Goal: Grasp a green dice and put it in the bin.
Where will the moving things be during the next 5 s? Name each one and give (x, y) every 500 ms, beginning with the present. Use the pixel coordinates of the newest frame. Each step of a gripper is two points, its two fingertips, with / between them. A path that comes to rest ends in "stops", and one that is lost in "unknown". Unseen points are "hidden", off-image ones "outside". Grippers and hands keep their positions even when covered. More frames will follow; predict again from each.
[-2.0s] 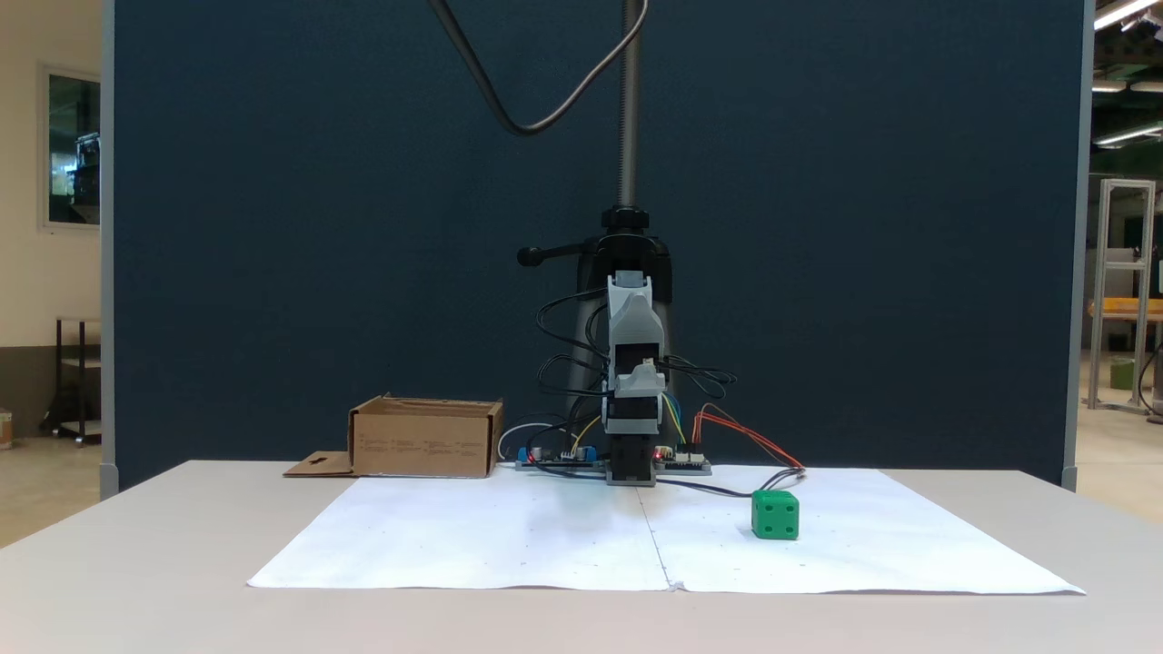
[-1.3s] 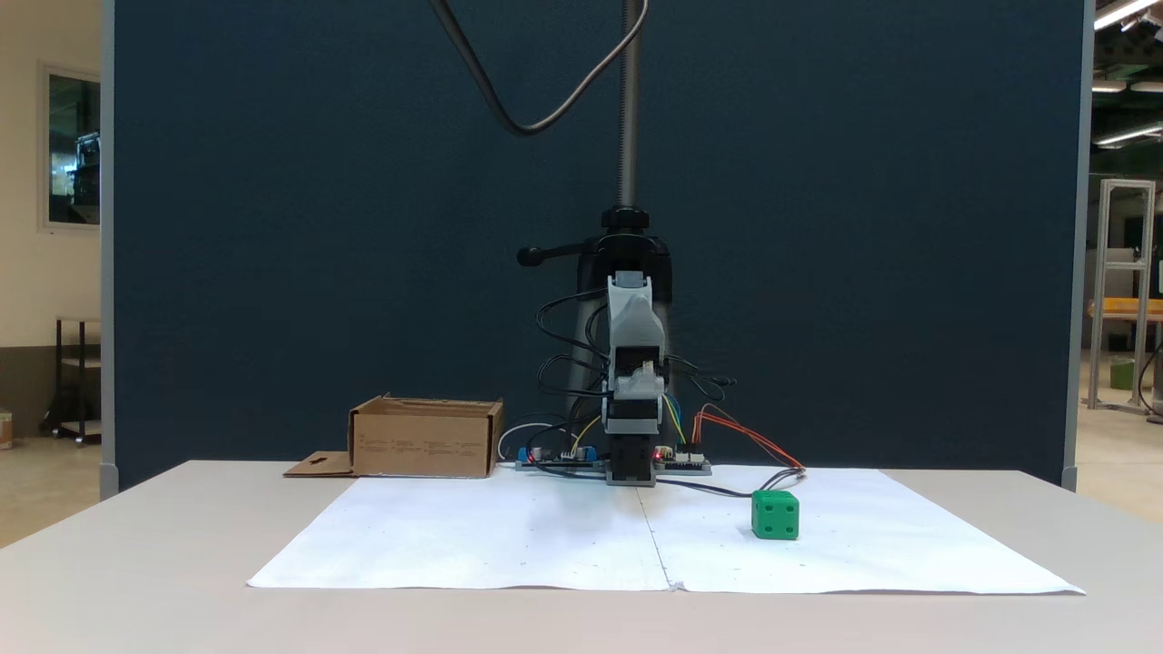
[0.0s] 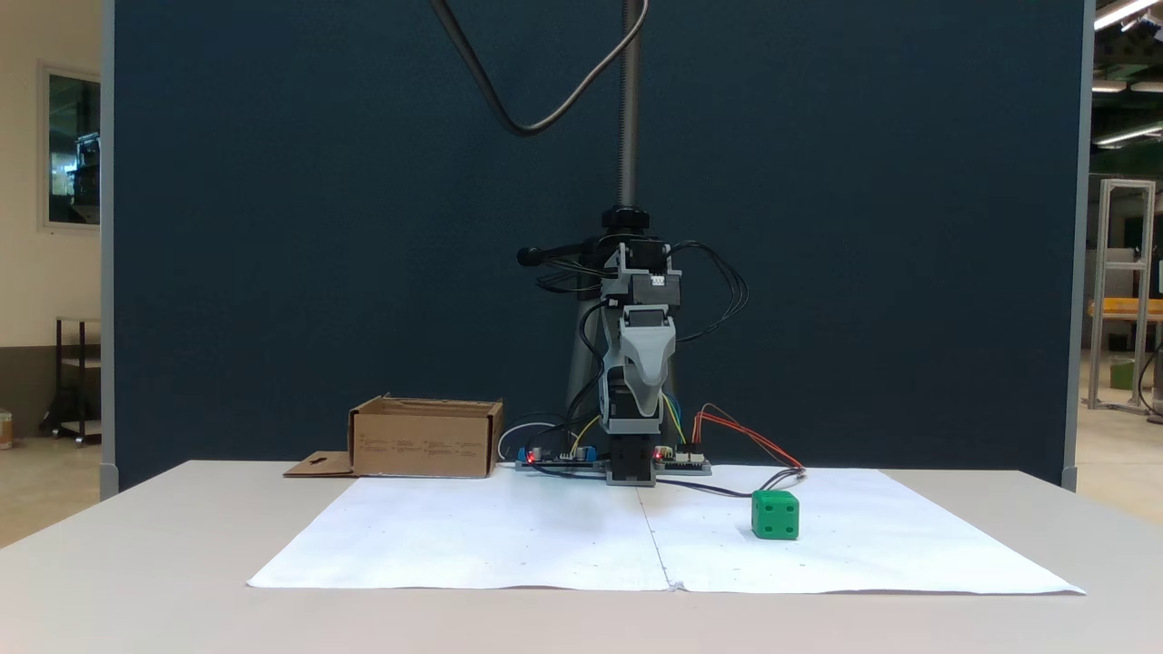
grey robot gripper: (651, 385)/(647, 416) (671, 372)/(665, 398) (714, 385)/(701, 398) (794, 385)/(769, 401) (803, 398)/(781, 412) (790, 405)/(772, 416) (785, 426)/(767, 430) (781, 445)/(763, 443) (781, 452)/(763, 449) (782, 460)/(764, 455) (786, 472)/(766, 467)

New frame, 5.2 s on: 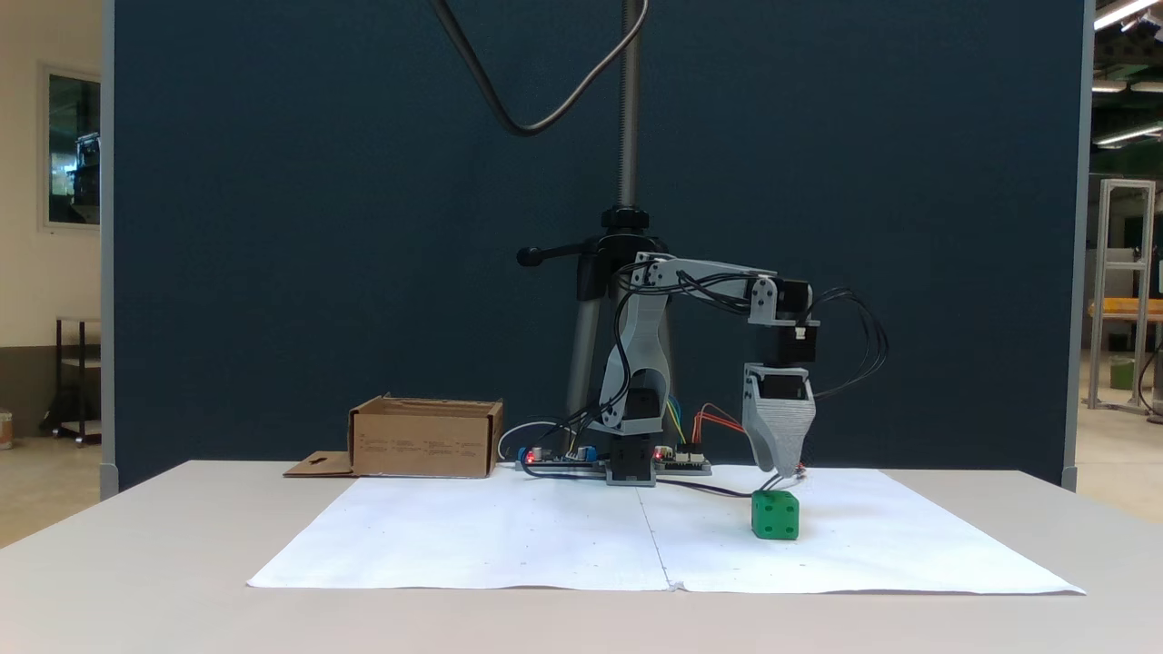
green dice: (776, 514) (776, 514) (776, 514) (776, 514) (776, 514) (775, 513) (774, 512) (776, 491) (744, 437) (639, 402) (534, 367)
grey robot gripper: (787, 476)/(767, 470) (783, 492)/(763, 484) (775, 516)/(758, 505) (781, 523)/(761, 512) (780, 531)/(762, 517) (778, 537)/(764, 520) (774, 538)/(765, 521) (775, 515)/(766, 501) (739, 457)/(736, 451) (623, 418)/(638, 418) (506, 379)/(540, 385)

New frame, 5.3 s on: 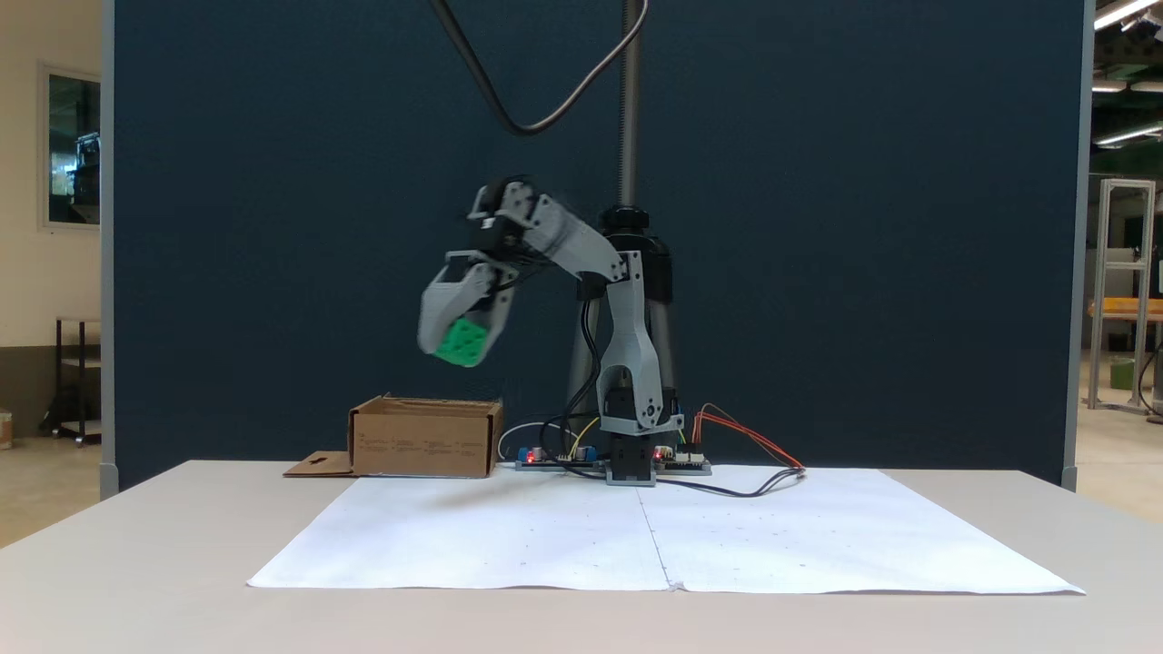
green dice: (463, 343) (426, 343) (427, 369) hidden hidden hidden hidden hidden hidden hidden hidden
grey robot gripper: (429, 352)/(474, 363) (396, 351)/(439, 362) (401, 382)/(447, 387) (388, 376)/(451, 387) (388, 333)/(446, 362) (437, 297)/(486, 340) (590, 302)/(605, 350) (649, 338)/(643, 383) (634, 470)/(636, 503) (634, 461)/(634, 514) (640, 447)/(640, 458)

